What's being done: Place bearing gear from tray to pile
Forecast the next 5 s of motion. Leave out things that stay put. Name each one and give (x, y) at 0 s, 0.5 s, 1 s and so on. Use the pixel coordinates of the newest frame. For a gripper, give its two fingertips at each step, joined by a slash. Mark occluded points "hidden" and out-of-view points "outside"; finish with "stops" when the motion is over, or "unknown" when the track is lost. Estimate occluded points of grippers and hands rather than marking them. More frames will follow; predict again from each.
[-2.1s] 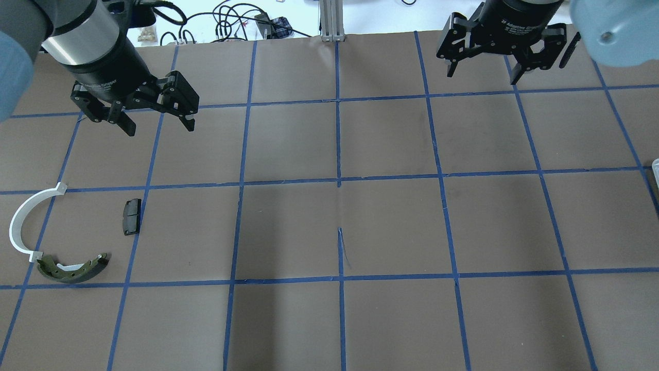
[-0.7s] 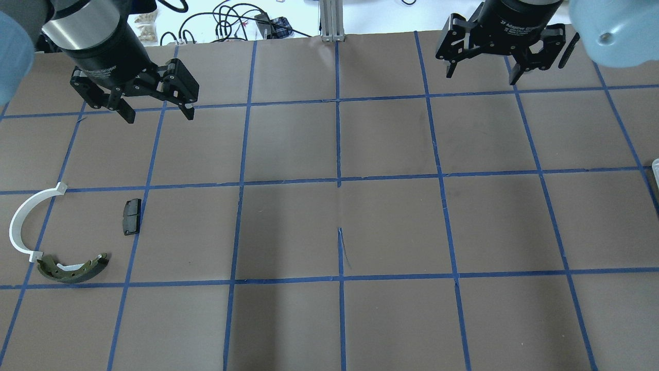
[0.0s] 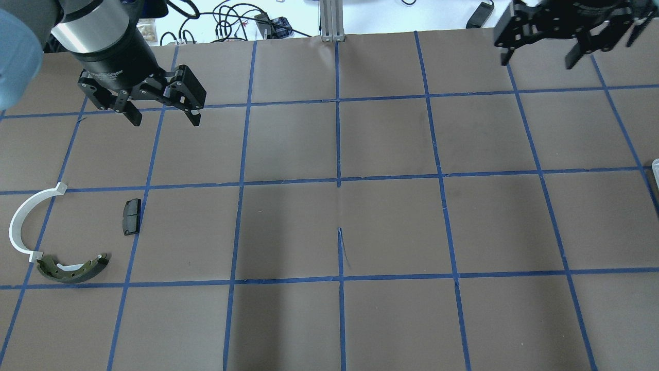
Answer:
small black bearing gear: hidden hidden hidden hidden hidden hidden hidden hidden hidden (589, 169) (459, 160)
robot's left gripper: (144, 121)/(197, 121) (145, 125)/(198, 125) (151, 125)/(204, 124) (151, 127)/(204, 125) (151, 127)/(204, 125) (154, 135)/(206, 133) stops
robot's right gripper: (551, 62)/(614, 62) outside outside outside outside outside outside outside outside (587, 172)/(600, 171) (451, 159)/(463, 161)

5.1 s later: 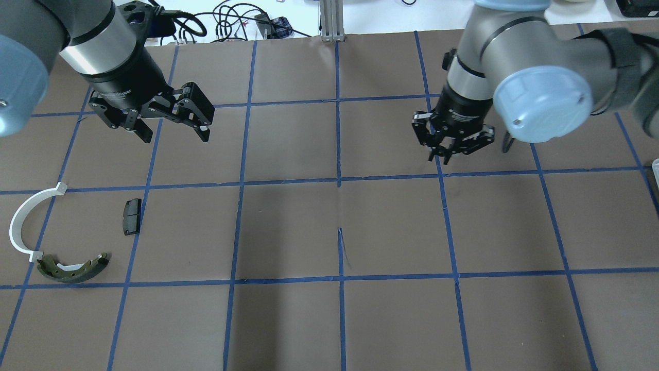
small black bearing gear: (439, 159) (366, 159) (345, 162) stops
robot's left gripper: (154, 137)/(206, 136) (154, 137)/(206, 136) (154, 137)/(206, 136) (154, 138)/(206, 136) (193, 136)/(241, 131) (280, 145)/(321, 141) (321, 165)/(357, 163) (333, 164)/(367, 159) (332, 161)/(360, 158) (343, 164)/(361, 161) (343, 162)/(352, 161)
robot's right gripper: (434, 158)/(446, 161) (356, 157)/(367, 161) (342, 160)/(352, 163) (332, 153)/(368, 163) (406, 128)/(450, 132) (562, 121)/(613, 117) outside outside outside outside outside

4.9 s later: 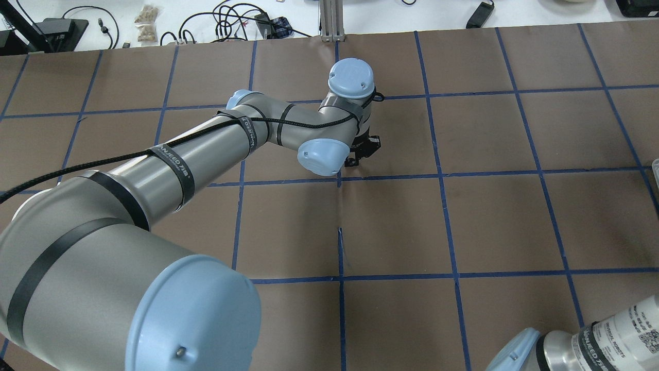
small black bearing gear: (350, 163) (313, 157) (201, 164) (126, 183) (93, 203) (94, 212) stops
robot's left gripper: (345, 163)/(353, 162) (292, 148)/(301, 147) (199, 162)/(208, 163) (118, 179)/(126, 181) (82, 202)/(91, 204) (71, 193)/(98, 200) (118, 147)/(153, 154) (156, 142)/(193, 146) (173, 146)/(211, 148) (183, 149)/(221, 151) (204, 151)/(241, 151)
robot's right gripper: outside outside outside outside (645, 174)/(657, 172) (572, 184)/(584, 184) (483, 186)/(495, 187) (400, 188)/(410, 190) (334, 168)/(344, 170) (325, 166)/(336, 169) (316, 147)/(351, 157)

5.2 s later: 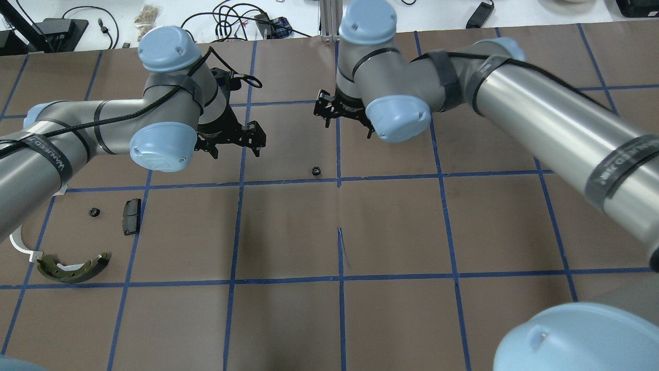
small black bearing gear: (316, 171) (316, 171) (316, 171) (316, 171) (313, 169) (307, 166) (230, 159) (135, 176) (102, 202) (110, 209) (110, 209)
robot's left gripper: (217, 154)/(255, 152) (264, 166)/(301, 162) (293, 173)/(328, 168) (297, 171)/(331, 168) (307, 176)/(325, 175) (302, 168)/(313, 167) (222, 155)/(234, 157) (129, 179)/(141, 181) (99, 204)/(110, 205) (99, 206)/(110, 208) (87, 205)/(111, 209)
robot's right gripper: (332, 125)/(369, 135) (413, 84)/(461, 89) (455, 95)/(512, 92) (456, 109)/(512, 106) (456, 101)/(512, 98) stops

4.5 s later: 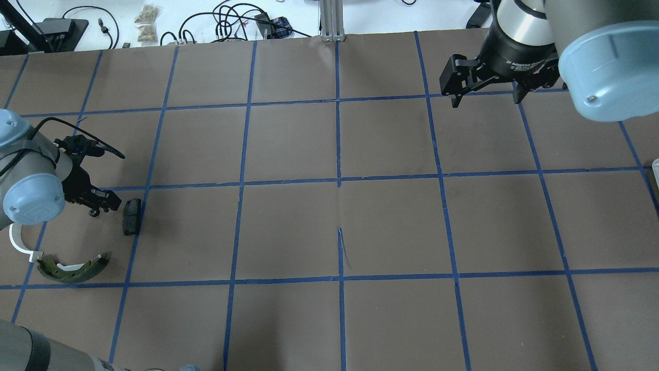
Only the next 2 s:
robot's left gripper: (99, 207)/(110, 208) (86, 204)/(111, 209) (89, 174)/(121, 180) (132, 127)/(173, 130) (159, 108)/(213, 112)

